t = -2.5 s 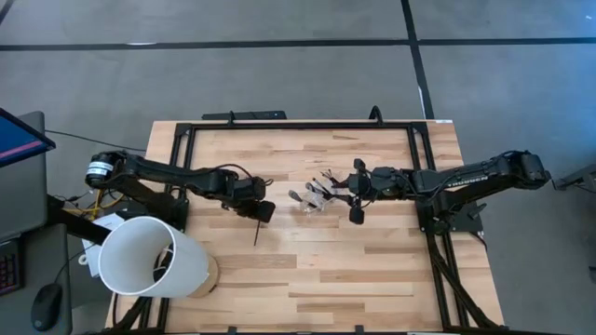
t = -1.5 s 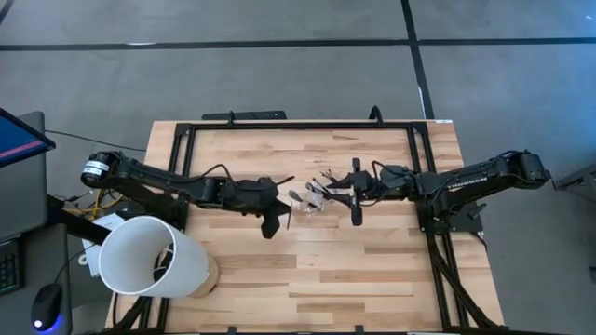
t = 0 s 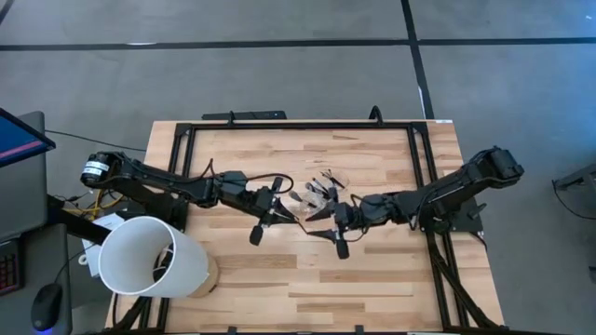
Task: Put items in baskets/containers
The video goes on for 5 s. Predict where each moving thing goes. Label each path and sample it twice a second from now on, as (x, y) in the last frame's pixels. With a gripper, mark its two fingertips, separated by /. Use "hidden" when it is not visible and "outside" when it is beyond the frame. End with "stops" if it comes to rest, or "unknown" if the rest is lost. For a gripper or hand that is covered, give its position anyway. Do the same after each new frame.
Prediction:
robot's left gripper: (298, 221)/(297, 222) (297, 224)/(297, 225) (297, 224)/(297, 225) (297, 224)/(297, 225) (297, 224)/(297, 225) (297, 224)/(297, 225) (297, 224)/(297, 225) (297, 223)/(297, 224) (298, 219)/(296, 226) (291, 213)/(288, 221) (286, 202)/(285, 210)
robot's right gripper: (308, 231)/(306, 220) (300, 231)/(299, 221) (299, 231)/(298, 221) (296, 230)/(295, 222) (296, 230)/(295, 222) (295, 227)/(295, 226) (295, 227)/(295, 226) (295, 226)/(295, 226) (295, 224)/(295, 223) (295, 224)/(295, 223) (296, 217)/(296, 216)

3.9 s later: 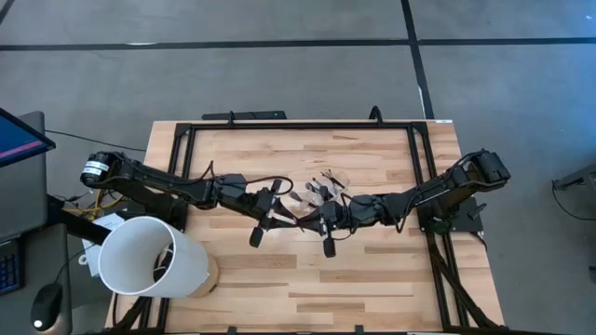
thin black makeup brush: (298, 223) (299, 219) (299, 215) (300, 209) (299, 205) (297, 196) (301, 186) (321, 174) (333, 172) (343, 171) (343, 173)
robot's left gripper: (298, 220)/(296, 225) (293, 214)/(290, 222) (286, 202)/(285, 210) (286, 203)/(285, 210) (286, 200)/(285, 208) (285, 203)/(284, 210) (279, 204)/(278, 212) (277, 209)/(276, 216) stops
robot's right gripper: (295, 224)/(295, 224) (295, 224)/(295, 224) (296, 219)/(296, 218) (297, 210)/(297, 210) (298, 205)/(298, 204) (295, 196)/(296, 195) (295, 188)/(295, 188) (321, 174)/(321, 173) (336, 163)/(337, 162) (341, 166)/(341, 165) (340, 172)/(340, 171)

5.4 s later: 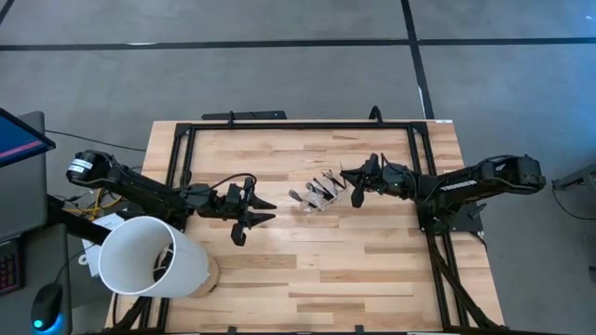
robot's left gripper: (277, 208)/(276, 216) (277, 209)/(276, 216) (277, 206)/(276, 214) (277, 206)/(276, 214) (277, 206)/(276, 214) (277, 202)/(277, 209) (277, 194)/(276, 202) (277, 192)/(276, 200) (273, 189)/(272, 197) (264, 187)/(263, 194) (264, 190)/(264, 190)
robot's right gripper: (340, 173)/(340, 173) (340, 174)/(341, 173) (340, 175)/(340, 175) (339, 174)/(339, 174) (335, 186)/(335, 186) (335, 190)/(335, 190) (336, 198)/(336, 198) (336, 201)/(336, 201) (339, 195)/(339, 195) (348, 190)/(348, 190) (356, 187)/(356, 187)

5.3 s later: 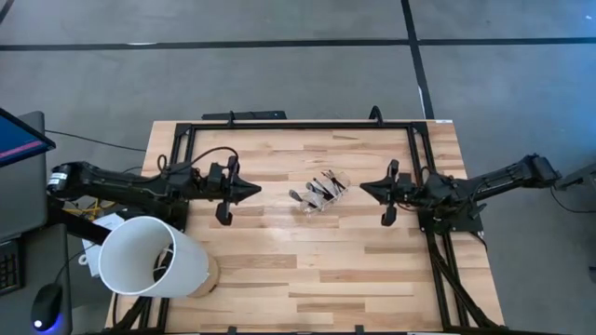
robot's left gripper: (262, 189)/(262, 189) (245, 188)/(245, 188) (232, 185)/(232, 185) (233, 190)/(233, 190) (232, 190)/(232, 190) (232, 192)/(232, 192) (233, 196)/(233, 196) (235, 196)/(235, 196) stops
robot's right gripper: (359, 186)/(359, 186) (365, 185)/(365, 185) (369, 185)/(369, 185) (379, 183)/(379, 183) (376, 187)/(376, 187) stops

